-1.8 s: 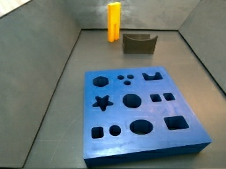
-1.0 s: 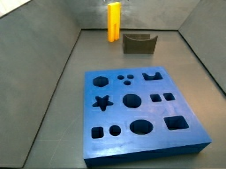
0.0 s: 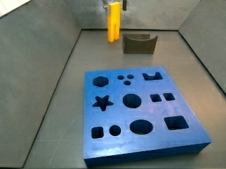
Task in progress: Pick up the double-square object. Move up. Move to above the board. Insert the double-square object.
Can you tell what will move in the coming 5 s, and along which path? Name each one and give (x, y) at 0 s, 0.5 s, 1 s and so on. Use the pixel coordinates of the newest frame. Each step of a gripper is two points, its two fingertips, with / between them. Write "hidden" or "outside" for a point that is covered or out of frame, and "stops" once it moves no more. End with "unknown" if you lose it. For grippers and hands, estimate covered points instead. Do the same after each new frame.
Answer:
yellow double-square peg: (114, 22) (113, 22) (112, 22) (112, 21) (113, 12) (110, 7) (107, 4) (103, 1) hidden (103, 0) (103, 0)
gripper: (124, 11)/(110, 15) (119, 13)/(112, 15) (117, 13)/(111, 15) (118, 12)/(111, 14) (118, 2)/(111, 4) outside outside outside outside outside outside

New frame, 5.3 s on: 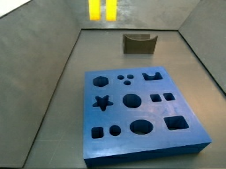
yellow double-square peg: (103, 0) (108, 0) (122, 5) (135, 11) (147, 19) (160, 26) (168, 34) (168, 40) (172, 45) (174, 53) (176, 60)
gripper: outside outside outside outside outside (176, 1)/(152, 4) (186, 6)/(163, 9) (184, 20)/(161, 23) (189, 23)/(166, 25) (188, 40)/(167, 43) (191, 44)/(171, 47)

